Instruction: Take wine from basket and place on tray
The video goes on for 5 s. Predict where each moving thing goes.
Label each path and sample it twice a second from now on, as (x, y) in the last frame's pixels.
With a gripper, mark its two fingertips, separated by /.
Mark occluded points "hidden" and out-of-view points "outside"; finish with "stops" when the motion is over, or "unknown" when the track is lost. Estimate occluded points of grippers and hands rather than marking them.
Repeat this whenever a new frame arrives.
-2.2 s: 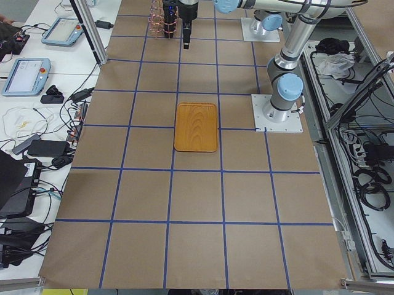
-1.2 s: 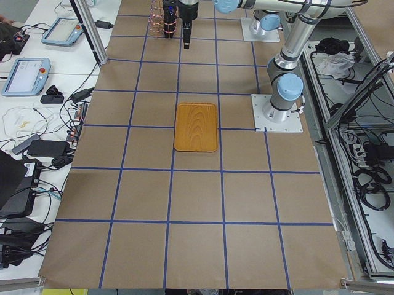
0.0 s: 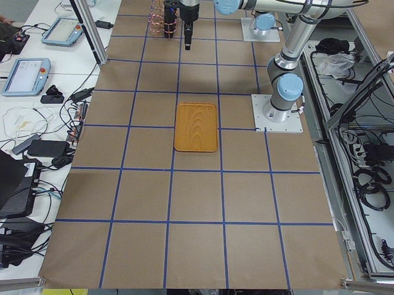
dark wine bottle: (171, 15) (171, 15) hidden hidden hidden hidden (201, 28) (207, 47) (209, 57) (208, 62) (208, 62)
robot's right gripper: outside outside outside outside outside outside (202, 8)/(202, 4) (209, 29)/(210, 25) (211, 41)/(212, 37) (211, 43)/(212, 35) (201, 22)/(202, 12)

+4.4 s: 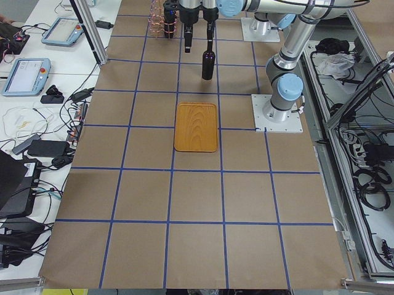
dark wine bottle: (208, 62) (208, 62) (208, 62) (208, 62) (208, 62) (208, 62) (208, 62) (208, 62) (208, 61) (209, 60) (203, 70)
robot's left gripper: (188, 53)/(188, 40) (188, 52)/(188, 40) (191, 50)/(192, 38) (201, 42)/(205, 30) (209, 43)/(213, 32) (210, 48)/(215, 37) (210, 52)/(215, 42) (210, 52)/(214, 44) (210, 52)/(213, 45) (210, 51)/(212, 47) (207, 47)/(209, 44)
robot's right gripper: (211, 44)/(212, 37) (203, 27)/(204, 17) outside outside outside outside outside outside outside outside outside

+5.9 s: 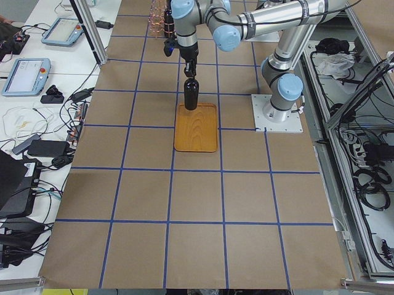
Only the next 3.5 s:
dark wine bottle: (191, 92) (192, 101) (193, 111) stops
robot's left gripper: (193, 80)/(194, 76) (193, 97)/(194, 92) (193, 102)/(194, 97) (192, 104)/(195, 94) (192, 85)/(194, 71) (189, 56)/(190, 44) (191, 41)/(192, 29) (193, 35)/(195, 23)

